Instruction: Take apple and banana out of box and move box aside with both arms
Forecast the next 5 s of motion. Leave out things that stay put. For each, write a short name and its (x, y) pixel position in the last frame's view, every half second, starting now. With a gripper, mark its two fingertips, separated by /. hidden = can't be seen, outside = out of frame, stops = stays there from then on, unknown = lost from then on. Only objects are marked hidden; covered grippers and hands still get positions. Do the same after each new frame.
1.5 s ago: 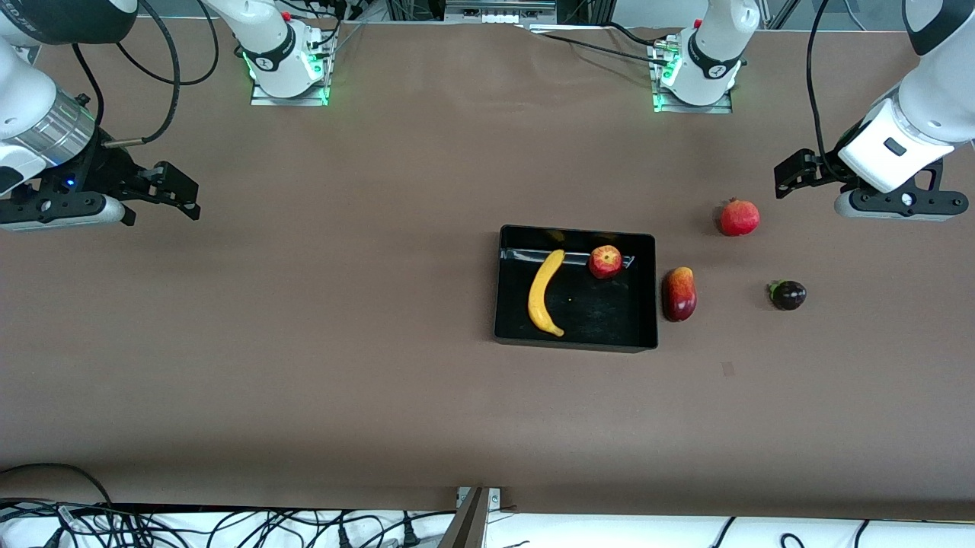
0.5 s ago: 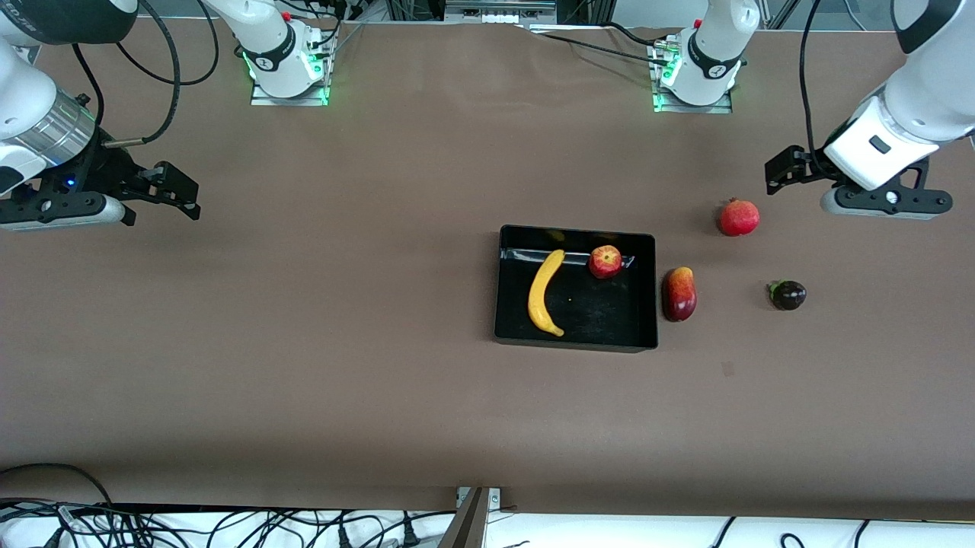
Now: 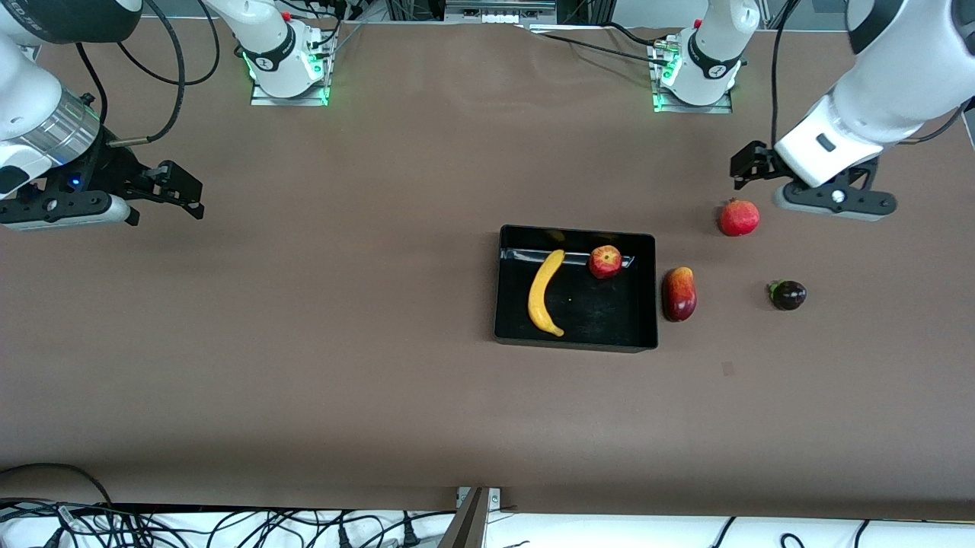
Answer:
robot's left gripper: (737, 185)/(796, 193) (683, 224)/(735, 235) (605, 249)/(651, 255) (590, 266)/(631, 272) (580, 251)/(619, 259) (589, 254)/(615, 258) (644, 246)/(676, 252) (697, 226)/(725, 237) (668, 212)/(695, 224) (680, 209)/(720, 223) (612, 230)/(658, 238)

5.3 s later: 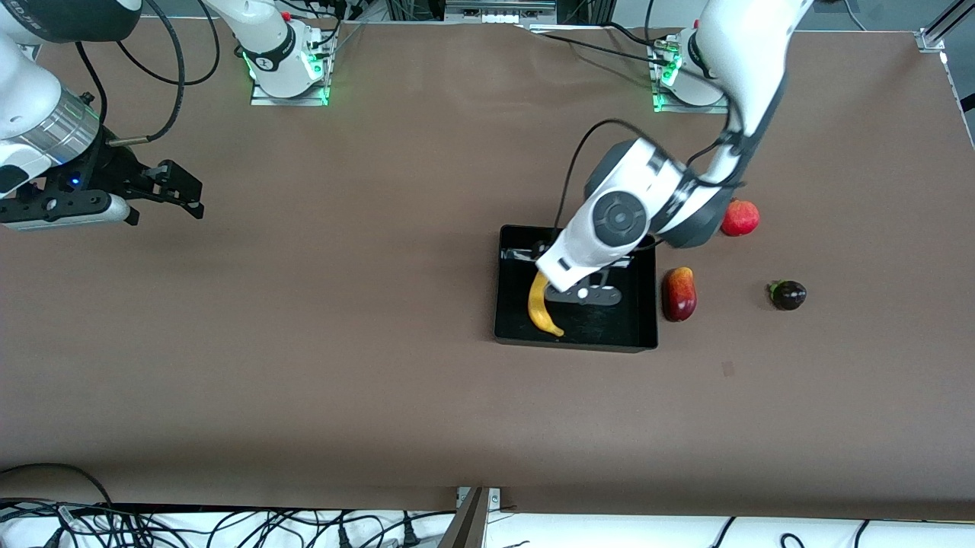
yellow banana: (542, 292) (542, 292) (542, 292) (558, 292) (588, 295) (672, 307) (731, 318) (725, 315) stops
robot's left gripper: (545, 258)/(588, 261) (526, 270)/(565, 274) (522, 266)/(560, 269) (533, 269)/(551, 271) (556, 270)/(572, 271) (648, 273)/(666, 276) (719, 286)/(735, 292) (718, 282)/(744, 294) (747, 261)/(792, 281) (774, 240)/(829, 261) (792, 216)/(853, 225)

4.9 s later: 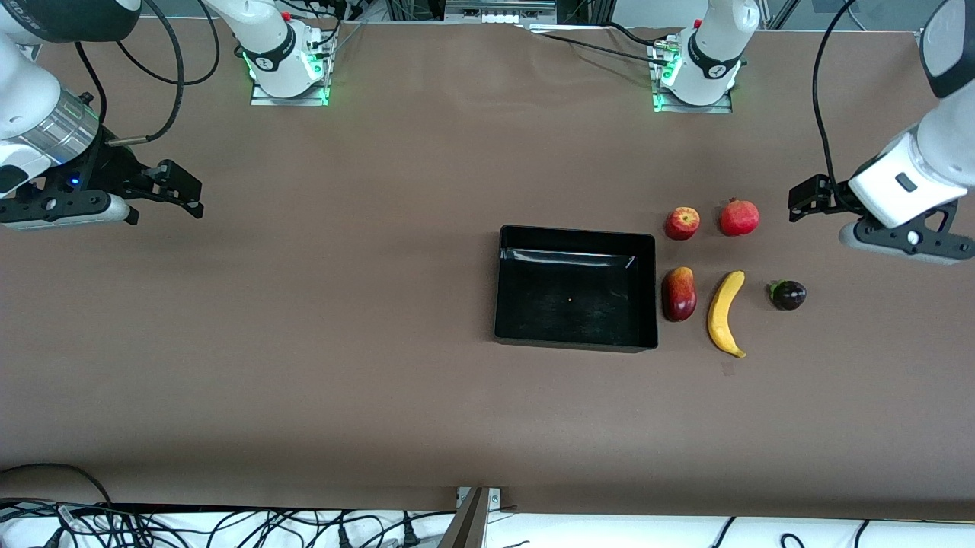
black rectangular box: (576, 288) (576, 288) (576, 288) (576, 288) (576, 288) (576, 288) (576, 288) (565, 298) (527, 314) (439, 315) (358, 302)
robot's left gripper: (793, 217)/(854, 228) (787, 215)/(848, 223) (787, 216)/(848, 222) (769, 213)/(828, 215) (771, 207)/(828, 207) (767, 193)/(824, 194) (731, 182)/(783, 186) (812, 186)/(867, 186) (782, 205)/(839, 207) (764, 221)/(821, 225) (777, 223)/(836, 226)
robot's right gripper: (135, 219)/(195, 213) (135, 219)/(195, 213) (135, 219)/(195, 213) (202, 240)/(256, 230) (320, 250)/(368, 242) (454, 240)/(495, 243) (478, 250)/(516, 254) (489, 260)/(500, 261) (460, 279)/(461, 279) (353, 288)/(354, 288) (258, 277)/(260, 277)

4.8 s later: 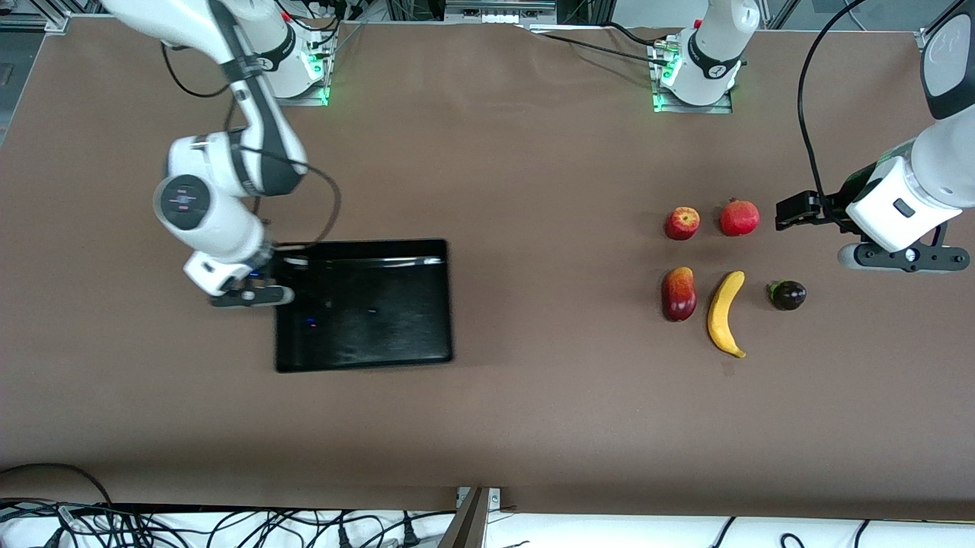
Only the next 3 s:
black rectangular box: (364, 304) (347, 297) (330, 289) (317, 283) stops
robot's right gripper: (285, 279)/(286, 279) (246, 267)/(248, 267) (247, 265)/(248, 265) (236, 272)/(254, 270) (184, 279)/(232, 270) (138, 213)/(192, 201) (132, 194)/(189, 183)

